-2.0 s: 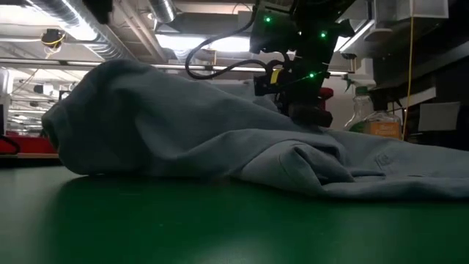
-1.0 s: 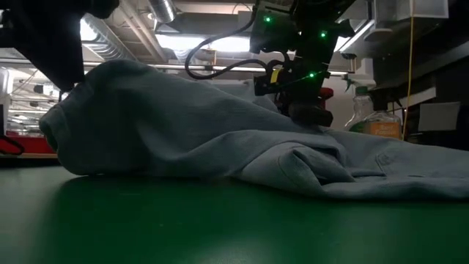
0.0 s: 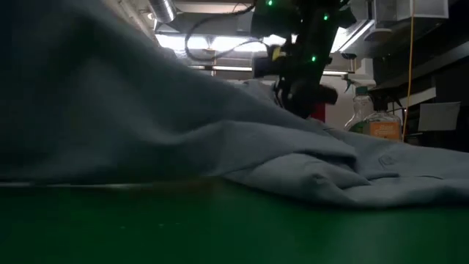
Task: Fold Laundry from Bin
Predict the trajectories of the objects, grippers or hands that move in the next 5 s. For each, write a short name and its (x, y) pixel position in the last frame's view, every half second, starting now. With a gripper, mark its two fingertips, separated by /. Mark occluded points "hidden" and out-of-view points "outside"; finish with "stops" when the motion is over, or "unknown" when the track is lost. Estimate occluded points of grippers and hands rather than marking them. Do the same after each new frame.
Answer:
light blue jeans: (180, 128) (183, 114) (188, 138) (206, 148) (208, 150) (208, 150) (208, 150) (208, 150) (208, 150) (211, 149) (224, 141)
robot's left gripper: outside outside outside/(0, 62) (51, 107)/(56, 108) (28, 99)/(32, 100) outside outside outside/(28, 184) outside/(23, 202) outside outside
robot's right gripper: (281, 138)/(280, 137) (276, 122)/(276, 122) (274, 134)/(274, 134) (274, 134)/(274, 133) (275, 134)/(274, 133) (275, 134)/(275, 134) (275, 134)/(275, 133) (275, 134)/(275, 133) (275, 134)/(274, 133) (274, 133)/(274, 132) (239, 100)/(239, 100)

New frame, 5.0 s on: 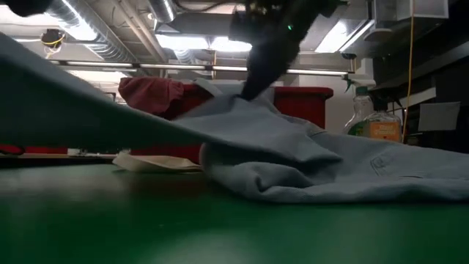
light blue jeans: (224, 141) (216, 122) (234, 124) (229, 112) (238, 110) (242, 165) (234, 167) (245, 170) (247, 169) (240, 164) (208, 144)
robot's left gripper: outside outside outside outside outside outside outside outside outside outside (213, 63)/(214, 62)
robot's right gripper: (239, 100)/(239, 100) (270, 85)/(269, 86) (241, 84)/(241, 84) (191, 28)/(191, 29) (178, 1)/(178, 2) (184, 16)/(186, 23) (296, 133)/(285, 140) (375, 196)/(358, 194) (385, 184)/(367, 183) (376, 179)/(359, 179) (376, 168)/(359, 168)

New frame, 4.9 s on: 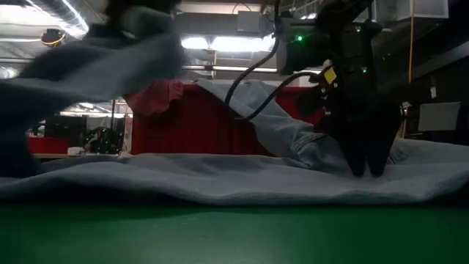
light blue jeans: (205, 143) (224, 152) (238, 149) (251, 144) (261, 146) (262, 155) (254, 164) stops
robot's left gripper: (189, 58)/(190, 57) (307, 83)/(308, 81) (331, 56)/(332, 54) (361, 8)/(362, 5) (391, 61)/(393, 58) (378, 87)/(397, 66) (354, 49)/(369, 33) (226, 94)/(230, 86) (197, 138)/(198, 135) (194, 155)/(195, 153) (191, 156)/(191, 154)
robot's right gripper: (375, 174)/(358, 174) (374, 112)/(358, 118) (368, 87)/(353, 95) (353, 69)/(339, 78) (340, 44)/(328, 56) (342, 45)/(330, 56) (357, 41)/(341, 57) (330, 82)/(315, 94) (333, 123)/(318, 127) (330, 160)/(315, 159) (330, 171)/(326, 171)

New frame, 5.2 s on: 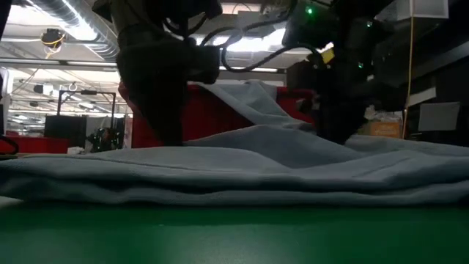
light blue jeans: (253, 165) (249, 164) (253, 158) (254, 159) (254, 160) (254, 162) (251, 164) (248, 166) (238, 169) (224, 172) (224, 172)
robot's left gripper: (178, 160)/(178, 159) (165, 160)/(165, 160) (181, 153)/(182, 153) (180, 154)/(184, 155) (193, 117)/(197, 114) (166, 108)/(168, 100) (123, 118)/(122, 112) (64, 200)/(57, 203) outside outside outside
robot's right gripper: (322, 158)/(320, 158) (328, 152)/(328, 151) (333, 155)/(332, 155) (332, 156)/(331, 154) (325, 128)/(323, 125) (340, 124)/(333, 127) (372, 159)/(356, 160) (382, 172)/(365, 171) (380, 138)/(360, 140) (393, 143)/(372, 144) (393, 143)/(372, 144)

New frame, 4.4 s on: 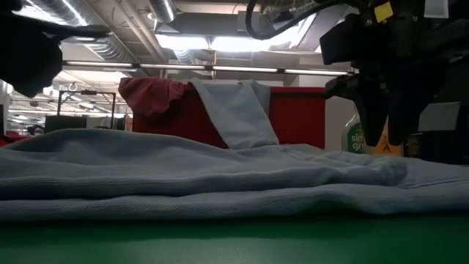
light blue jeans: (224, 172) (224, 172) (224, 172) (224, 172) (224, 172) (224, 172) (218, 173) (199, 170) (237, 154) (290, 136) (317, 136)
robot's right gripper: (393, 143)/(373, 144) (393, 143)/(372, 144) (393, 143)/(372, 144) (393, 143)/(372, 144) (393, 143)/(372, 144) (394, 143)/(372, 144) (393, 107)/(372, 111) (398, 61)/(376, 69) (401, 53)/(380, 62) (394, 33)/(379, 43) (373, 15)/(367, 24)

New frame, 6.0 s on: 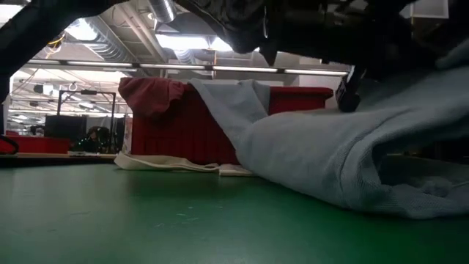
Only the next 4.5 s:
light blue jeans: (359, 147) (359, 149) (357, 152) (348, 158) (348, 158) (350, 161) (359, 169) (371, 175) (362, 170) (370, 170)
robot's left gripper: (447, 52)/(447, 52) (448, 70)/(449, 69) (441, 79)/(454, 62) (432, 45)/(450, 29) (366, 77)/(378, 67) (331, 128)/(340, 124) (322, 182)/(330, 180) (342, 151)/(350, 143) (299, 117)/(304, 115) (286, 175)/(291, 178)
robot's right gripper: (368, 9)/(362, 18) (368, 10)/(362, 18) (368, 10)/(362, 18) (376, 16)/(370, 25) (393, 70)/(387, 76) (409, 131)/(401, 135) (451, 169)/(439, 178) outside (461, 106)/(439, 124) (459, 170)/(443, 175)

